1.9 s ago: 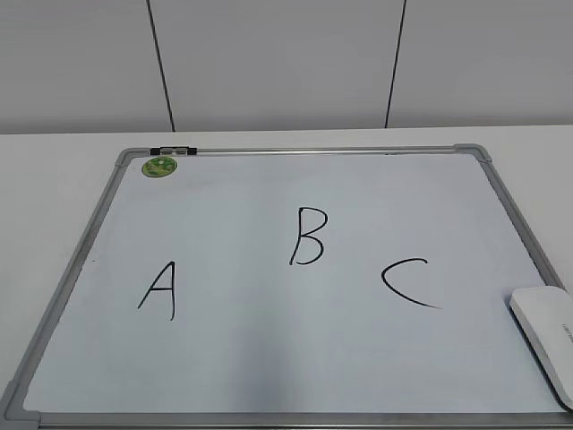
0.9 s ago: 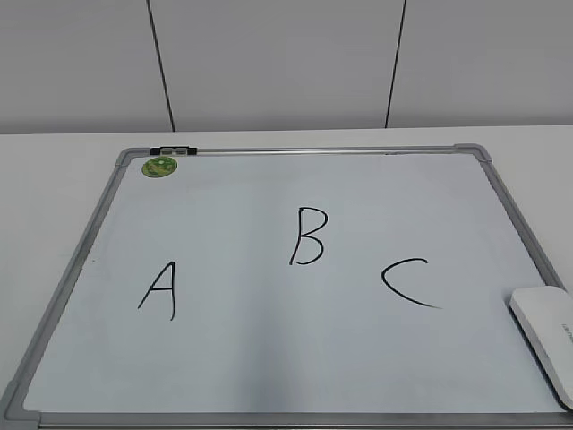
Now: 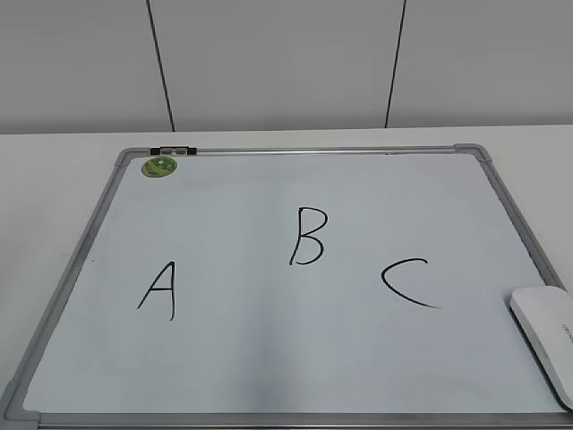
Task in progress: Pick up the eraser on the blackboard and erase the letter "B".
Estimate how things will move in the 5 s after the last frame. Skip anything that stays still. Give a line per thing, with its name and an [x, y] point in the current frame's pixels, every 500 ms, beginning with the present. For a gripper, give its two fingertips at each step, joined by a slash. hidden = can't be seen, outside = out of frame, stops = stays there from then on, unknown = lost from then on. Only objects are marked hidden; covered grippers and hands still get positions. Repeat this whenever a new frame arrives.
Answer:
robot's left gripper: outside outside outside/[22, 211] [18, 203]/[62, 200] [58, 219]/[91, 219] [88, 227]/[110, 227] [97, 240]/[117, 240] [109, 239]/[111, 239] stops

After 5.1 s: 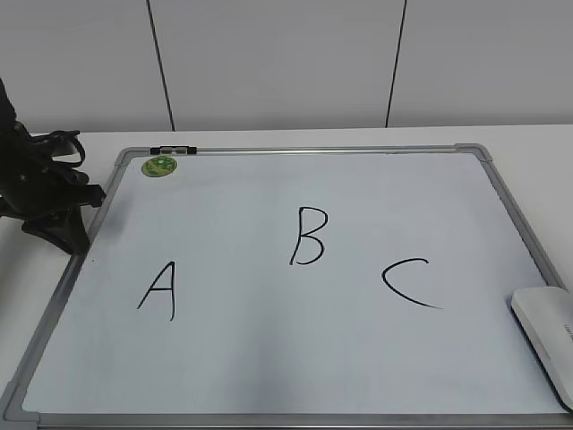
white board eraser: [560, 343] [560, 343] [560, 343] [563, 335] [507, 277] [403, 214] [343, 220] [326, 216] [269, 233] [257, 240] [291, 219]
robot's right gripper: outside [562, 332]/outside [539, 355]/outside [543, 352]/outside [511, 274]/[557, 263] [380, 215]/[417, 199] [318, 226]/[348, 209] [307, 222]/[335, 206] [248, 248]/[275, 225] [236, 255]/[263, 230] [277, 230]/[305, 212]

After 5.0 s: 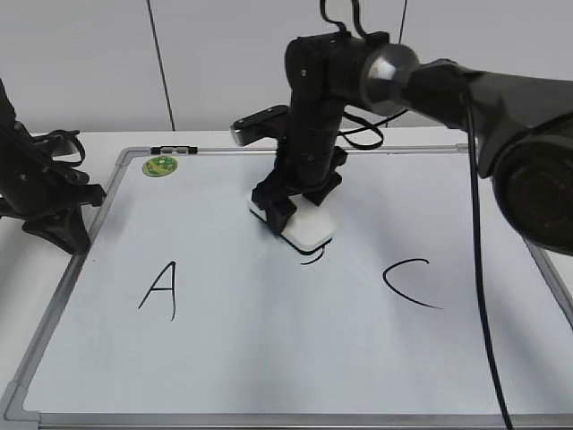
white board eraser: [291, 219] [345, 199] [364, 193] [356, 239] [326, 244] [282, 255] [324, 228] [368, 208] [456, 163] [516, 218] [525, 239]
robot's right gripper: [277, 230]/[305, 212] [331, 208]/[360, 195] [350, 168]/[380, 154] [334, 248]/[362, 227] [311, 254]/[337, 230] [252, 276]/[276, 248] [285, 252]/[310, 229] [355, 214]/[382, 197] [428, 166]/[462, 154] [496, 221]/[537, 215] [501, 242]/[543, 241]

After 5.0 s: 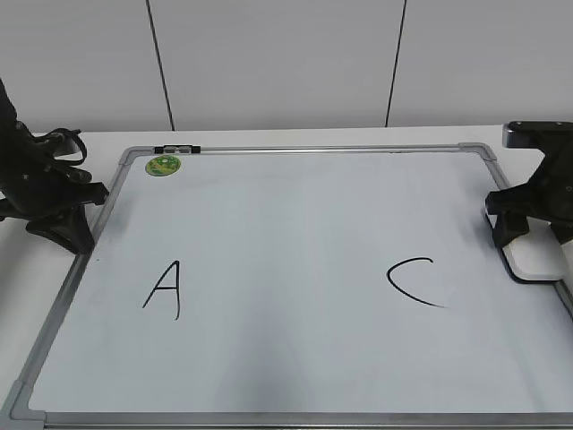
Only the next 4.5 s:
robot's left gripper: [113, 241]/[116, 240] [113, 241]/[116, 240] [101, 239]/[126, 236] [67, 141]/[98, 137] outside outside outside outside outside outside
robot's right gripper: [500, 241]/[543, 240] [493, 237]/[539, 237] [504, 176]/[556, 176] outside outside outside outside outside outside outside

